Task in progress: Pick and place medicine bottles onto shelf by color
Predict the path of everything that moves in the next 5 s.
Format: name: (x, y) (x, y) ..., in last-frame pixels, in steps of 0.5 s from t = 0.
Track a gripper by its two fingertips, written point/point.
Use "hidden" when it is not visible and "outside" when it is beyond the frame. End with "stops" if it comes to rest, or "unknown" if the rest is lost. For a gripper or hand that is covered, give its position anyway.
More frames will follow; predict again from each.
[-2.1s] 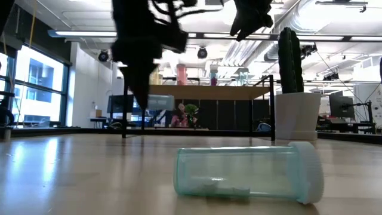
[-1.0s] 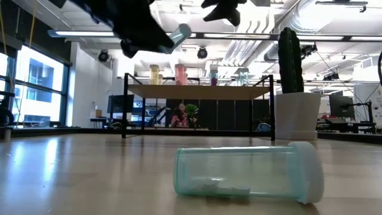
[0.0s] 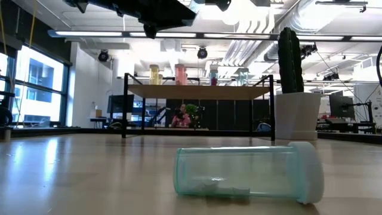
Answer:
blue medicine bottle: (196, 8) (196, 7) (196, 10) (198, 11) (209, 9) (224, 42) (217, 67) (215, 75) stops
robot's left gripper: (193, 22)/(195, 18) (195, 21)/(196, 17) (194, 25)/(196, 21) (193, 26)/(197, 19) (188, 21)/(191, 14) (182, 20)/(184, 12) (181, 21)/(184, 14) (181, 23)/(183, 16) (181, 23)/(183, 16) (181, 23)/(183, 16) (178, 28)/(179, 20)
robot's right gripper: outside/(195, 0) outside/(195, 3) outside/(193, 6) (197, 0)/(197, 6) outside (221, 34)/(224, 37) (213, 60)/(216, 62) (214, 69)/(217, 70) (213, 68)/(216, 69) (212, 67)/(217, 70) (210, 51)/(215, 55)

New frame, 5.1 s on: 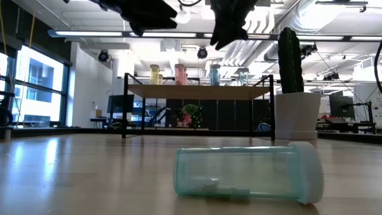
green medicine bottle: (249, 172) (249, 172) (249, 172) (249, 172) (249, 172) (249, 172) (252, 171) (259, 168) (268, 147) (289, 53) hidden
robot's left gripper: (177, 26)/(178, 17) (176, 15)/outside outside (196, 48)/(187, 25) (204, 78)/(191, 54) (211, 135)/(194, 127) (214, 180)/(196, 191) (216, 178)/(205, 185) (231, 167)/(226, 168) (286, 75)/(288, 64) outside
robot's right gripper: (211, 46)/(215, 50) (210, 29)/(214, 34) (216, 22)/(221, 26) (218, 24)/(224, 27) (217, 24)/(224, 28) (217, 24)/(224, 28) (217, 24)/(224, 28) (217, 24)/(224, 28) (220, 17)/(226, 22) outside/(235, 3) outside

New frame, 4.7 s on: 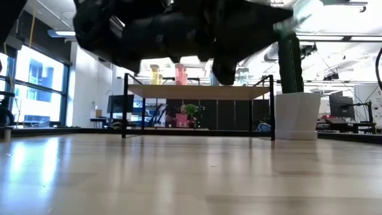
robot's left gripper: (291, 34)/(292, 22) outside outside outside outside outside outside outside outside outside outside

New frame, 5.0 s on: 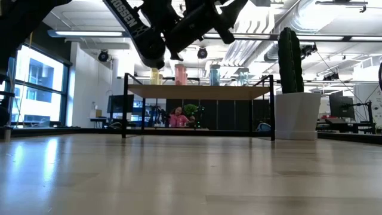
green medicine bottle: hidden hidden hidden hidden hidden (270, 26) (260, 46) (250, 66) (246, 74) stops
robot's right gripper: outside outside outside outside outside (266, 17)/(268, 21) (250, 48)/(252, 51) (245, 58)/(248, 61) (245, 66)/(248, 67) (246, 67)/(249, 68) (239, 61)/(242, 63)

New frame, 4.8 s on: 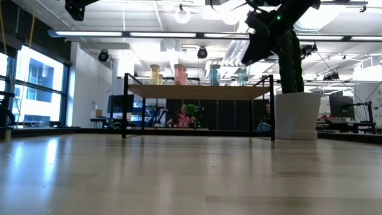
green medicine bottle: (244, 74) (243, 75) (243, 75) (244, 70) (248, 61) (248, 74) stops
robot's right gripper: (243, 64)/(245, 66) (240, 63)/(243, 65) (240, 68)/(244, 69) (241, 63)/(244, 64) (246, 51)/(249, 54) (244, 67)/(247, 69) (244, 70)/(247, 71) (243, 70)/(247, 71) (243, 70)/(248, 72) (241, 68)/(246, 70) (244, 41)/(248, 44)

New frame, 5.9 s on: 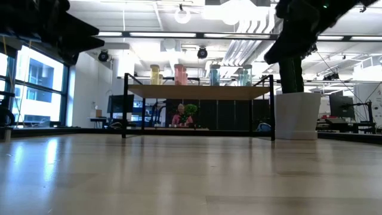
robot's left gripper: (104, 42)/(100, 32) (100, 34)/(96, 25) (94, 41)/(89, 33) (92, 48)/(87, 41) (94, 59)/(89, 52) (90, 54)/(81, 47) stops
robot's right gripper: (264, 60)/(266, 64) (283, 40)/(284, 47) (288, 43)/(286, 52) (289, 56)/(287, 64) (289, 69)/(289, 76) stops

